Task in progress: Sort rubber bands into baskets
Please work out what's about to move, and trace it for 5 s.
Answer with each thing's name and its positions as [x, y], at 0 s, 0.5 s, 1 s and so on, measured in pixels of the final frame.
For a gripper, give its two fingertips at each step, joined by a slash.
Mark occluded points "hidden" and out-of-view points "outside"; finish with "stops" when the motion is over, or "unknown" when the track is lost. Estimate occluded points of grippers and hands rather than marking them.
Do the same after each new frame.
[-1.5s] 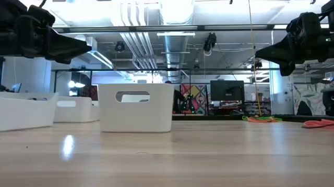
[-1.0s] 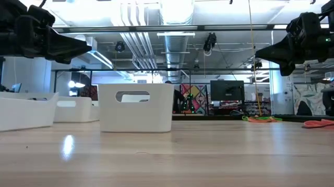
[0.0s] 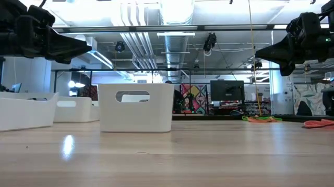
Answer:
robot's right gripper: [254, 64]/[254, 64] [255, 62]/[255, 62] [256, 35]/[256, 36] [301, 69]/[301, 69] [301, 110]/[313, 111] [298, 122]/[306, 122] [308, 122]/[309, 122] [312, 125]/[319, 125] [302, 110]/[302, 110] [307, 95]/[308, 94] [319, 126]/[332, 123]

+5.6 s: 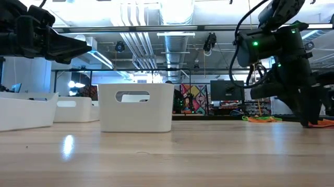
red rubber band: [327, 123] [327, 123] [327, 123] [327, 123] [327, 123] [327, 123] [327, 123] [327, 123] [326, 123] [318, 113] [272, 90]
red rubber band: [323, 124] [323, 124] [322, 123] [321, 123] [320, 123] [320, 123] [320, 123] [320, 123] [319, 123] [312, 116] [264, 100]
red rubber band: [324, 125] [324, 125] [323, 125] [322, 125] [321, 125] [321, 125] [321, 125] [321, 125] [321, 125] [314, 122] [287, 125]
black rubber band: [319, 127] [318, 126] [317, 126] [317, 126] [317, 126] [317, 126] [317, 126] [317, 126] [317, 126] [312, 125] [298, 125]
robot's left gripper: [91, 50]/[87, 47] [91, 50]/[87, 47] [91, 50]/[87, 47] [91, 50]/[87, 47] [91, 50]/[87, 47] [91, 50]/[87, 47] [91, 50]/[87, 47] [91, 50]/[88, 45] [91, 51]/[88, 43] [91, 42]/[88, 33] [88, 31]/[84, 21]
robot's right gripper: [309, 124]/[315, 123] [309, 116]/[309, 116] [222, 77]/[222, 77] [142, 75]/[142, 75] [139, 102]/[146, 104] [192, 58]/[204, 59] [292, 77]/[308, 72] outside outside outside [274, 69]/[275, 69]

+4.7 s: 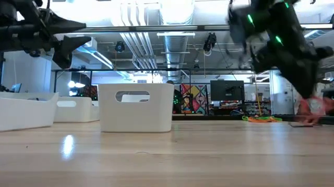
red rubber band: [313, 105] [244, 79] [232, 105] [227, 123] [229, 126] [229, 125] [227, 126] [222, 119] hidden hidden hidden
red rubber band: [307, 112] [235, 93] [225, 112] [220, 125] stops
red rubber band: [309, 120] [271, 128] stops
black rubber band: [309, 124] [291, 127] stops
robot's left gripper: [91, 38]/[87, 27] [78, 29]/[74, 20] [62, 12]/[57, 1] [63, 17]/[58, 6] [65, 14]/[61, 3] [67, 15]/[62, 4] [69, 17]/[65, 6] outside outside outside outside
robot's right gripper: [308, 95]/[308, 95] [246, 65]/[246, 65] [208, 91]/[208, 91] [227, 109]/[233, 109] [229, 119]/[238, 117] [225, 120]/[230, 120] [220, 122]/[226, 122] [220, 121]/[220, 121] [200, 84]/[200, 84] [141, 64]/[141, 64] [150, 93]/[156, 95]

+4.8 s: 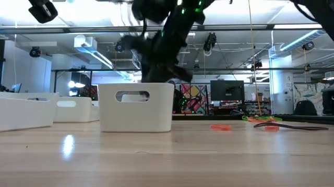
red rubber band: [221, 127] [221, 127] [221, 127] [217, 122] [199, 99] [188, 86] hidden hidden hidden hidden hidden
robot's left gripper: outside outside outside outside outside outside outside outside outside outside [79, 5]/outside
robot's right gripper: [144, 93]/[147, 94] [190, 69]/[199, 72] [209, 114]/[226, 114] [218, 130]/[232, 129] [227, 122]/[227, 122] [150, 59]/[150, 59] [143, 99]/[143, 99] [146, 110]/[154, 110] [182, 53]/[196, 54] [296, 74]/[307, 69] outside

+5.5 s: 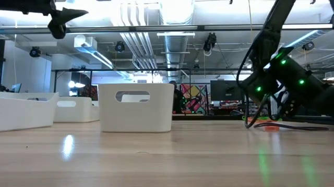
robot's left gripper: [91, 12]/[90, 1] [100, 12]/[100, 0] [100, 4]/outside [100, 7]/outside [98, 7]/outside [89, 34]/[88, 23] [90, 36]/[89, 26] [90, 32]/[89, 21] [105, 39]/[106, 29] [114, 28]/[114, 17] [114, 27]/[114, 15]
robot's right gripper: outside outside [320, 114]/[320, 114] [223, 69]/[223, 69] [155, 55]/[155, 55] [141, 92]/[141, 92] [139, 102]/[143, 103] [157, 48]/[161, 51] [215, 69]/[219, 72] [263, 114]/[267, 114] [268, 117]/[276, 116]

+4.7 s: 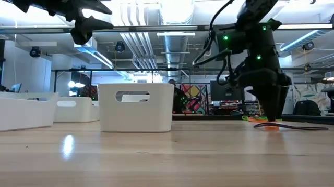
red rubber band: [271, 128] [272, 128] [272, 128] [273, 128] [273, 122] [260, 113] [200, 91] [151, 74] hidden hidden hidden
robot's left gripper: [114, 27]/[114, 15] [114, 26]/[113, 15] [114, 27]/[114, 15] [114, 27]/[114, 16] [114, 27]/[114, 15] [115, 23]/[115, 11] [107, 0]/outside [104, 2]/outside [95, 14]/[92, 0] [95, 13]/outside [109, 11]/outside
robot's right gripper: [271, 119]/[278, 117] [271, 120]/[279, 118] [273, 119]/[282, 116] [271, 129]/[279, 127] [271, 128]/[271, 127] [259, 99]/[259, 99] [176, 50]/[176, 50] [149, 81]/[149, 82] [144, 102]/[146, 103] [174, 61]/[181, 63] [237, 93]/[246, 92]

